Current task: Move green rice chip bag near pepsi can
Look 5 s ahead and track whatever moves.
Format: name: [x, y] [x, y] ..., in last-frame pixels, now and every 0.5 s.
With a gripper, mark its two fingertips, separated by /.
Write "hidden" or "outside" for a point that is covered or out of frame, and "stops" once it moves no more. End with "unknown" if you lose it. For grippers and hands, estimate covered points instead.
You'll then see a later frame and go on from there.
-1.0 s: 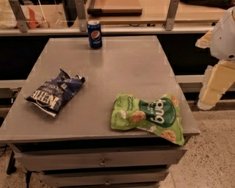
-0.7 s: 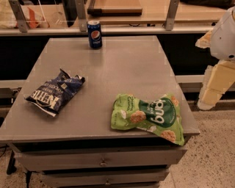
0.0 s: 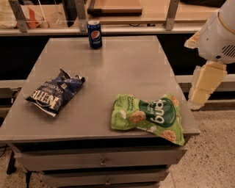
green rice chip bag: [150, 116] [150, 116] [150, 116] [150, 116] [150, 116] [149, 116] [150, 109] [152, 99] [155, 88] [153, 88] [145, 79]
robot gripper: [194, 107]/[185, 45] [178, 110]/[168, 50] [161, 116]/[154, 59] [148, 121]/[143, 69] [136, 125]/[134, 80] [130, 118]/[128, 95] [132, 108]/[131, 92] [134, 94]/[135, 83] [137, 80]/[137, 70] [135, 81]/[136, 71] [129, 72]/[130, 63]

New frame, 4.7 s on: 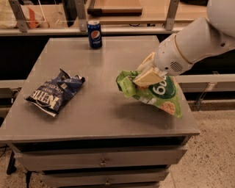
green rice chip bag: [152, 89] [142, 74] [135, 58] [136, 50] [137, 44] [136, 41] [131, 39] [129, 40] [127, 42] [124, 46] [121, 49]
robot gripper: [134, 82]/[135, 72] [126, 67]/[127, 59] [119, 50]/[120, 43] [119, 41]/[121, 35] [121, 35]/[122, 30] [121, 32]/[122, 27] [116, 30]/[117, 26] [114, 32]/[115, 27] [113, 33]/[114, 28] [111, 37]/[113, 29] [110, 44]/[114, 28]

